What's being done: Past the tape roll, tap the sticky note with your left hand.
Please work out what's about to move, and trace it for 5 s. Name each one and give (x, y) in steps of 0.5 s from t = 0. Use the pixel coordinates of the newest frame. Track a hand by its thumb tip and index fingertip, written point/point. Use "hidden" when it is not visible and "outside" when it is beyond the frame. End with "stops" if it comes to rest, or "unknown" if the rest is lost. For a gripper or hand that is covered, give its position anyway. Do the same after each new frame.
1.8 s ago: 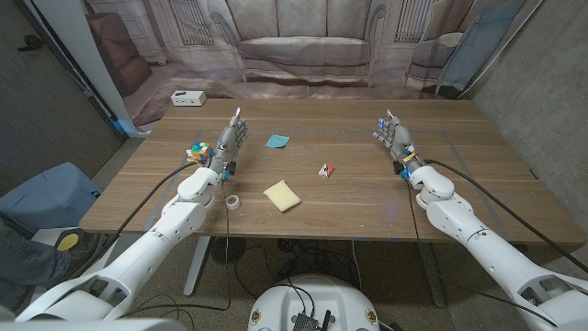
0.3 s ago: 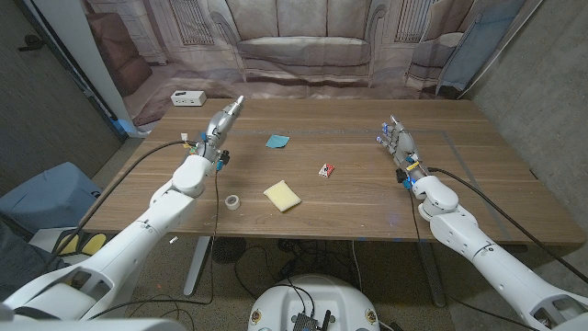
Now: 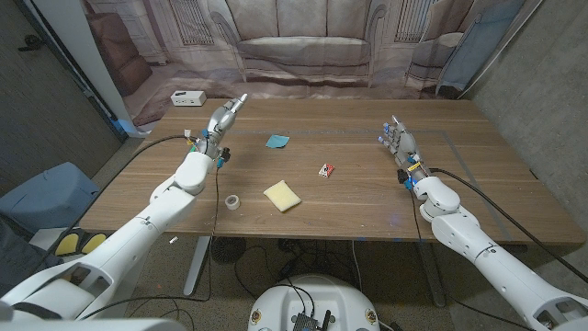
left robot hand: (246, 94)/(237, 99) (252, 94)/(242, 93) (261, 100)/(247, 93) (267, 104)/(252, 94) (272, 105)/(257, 97) (277, 107)/(262, 102) (282, 111)/(267, 107) (286, 115)/(270, 111) (289, 119)/(273, 116) (291, 123)/(276, 122) (291, 128)/(277, 129)
right robot hand: (393, 116)/(385, 126) (393, 117)/(385, 126) (392, 118)/(385, 126) (393, 118)/(386, 127) (394, 120)/(386, 129) (396, 122)/(388, 130) (397, 123)/(389, 131) stops

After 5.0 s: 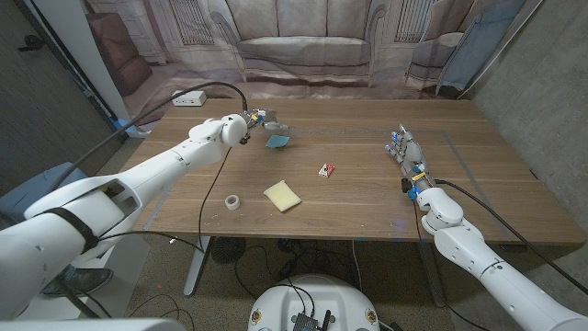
left robot hand: (291, 128)/(277, 129) (291, 131)/(277, 131) (290, 133)/(278, 133) (290, 136)/(281, 135) (291, 138)/(285, 137) (290, 138)/(286, 137) (289, 139)/(287, 137) (288, 138)/(288, 137) (286, 138)/(288, 137) (284, 138)/(287, 137) (282, 137)/(285, 137)

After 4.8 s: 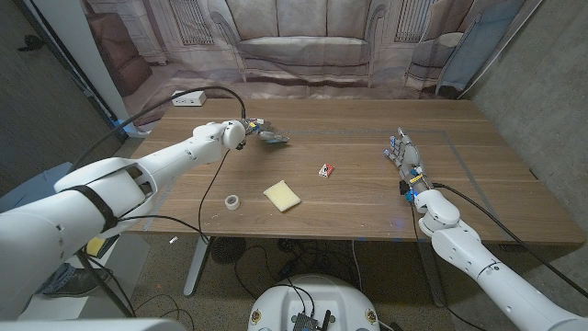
left robot hand: (282, 137)/(286, 137) (281, 136)/(285, 137) (281, 136)/(284, 136) (281, 135)/(283, 136) (287, 135)/(283, 135) (291, 137)/(287, 134) (293, 138)/(287, 134) (295, 139)/(288, 135) (296, 140)/(290, 136) stops

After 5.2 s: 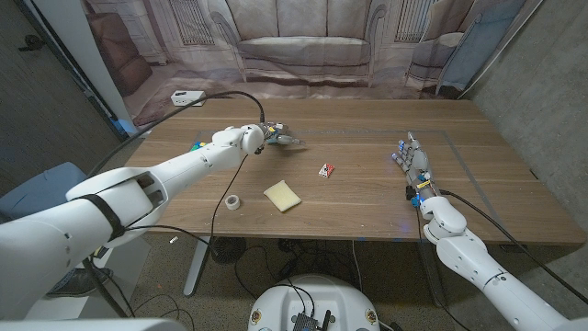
left robot hand: (300, 142)/(292, 137) (304, 143)/(295, 137) (302, 142)/(296, 136) (300, 141)/(298, 135) (298, 139)/(295, 130) (295, 136)/(289, 121) (292, 129)/(284, 113) (290, 123)/(278, 108) (288, 117)/(272, 104) (283, 111)/(266, 103) (275, 105)/(262, 104)
right robot hand: (409, 132)/(401, 143) (410, 132)/(401, 143) (409, 133)/(401, 143) (408, 133)/(400, 143) (408, 133)/(400, 143) (408, 133)/(400, 142) (408, 129)/(400, 138) (408, 128)/(399, 137) (408, 127)/(399, 135) stops

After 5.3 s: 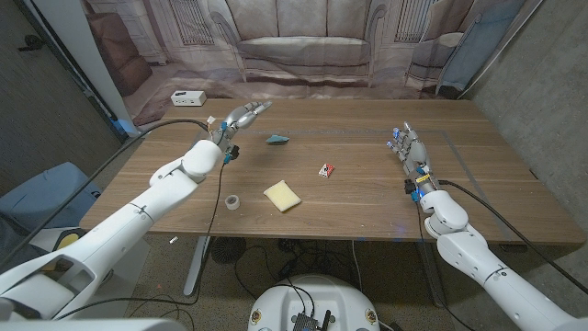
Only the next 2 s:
left robot hand: (271, 102)/(261, 104) (266, 97)/(262, 103) (261, 93)/(265, 102) (257, 95)/(264, 104) (253, 100)/(262, 109)
right robot hand: (405, 122)/(395, 130) (403, 120)/(393, 127) (399, 118)/(389, 125) (395, 117)/(386, 124) (393, 119)/(384, 125)

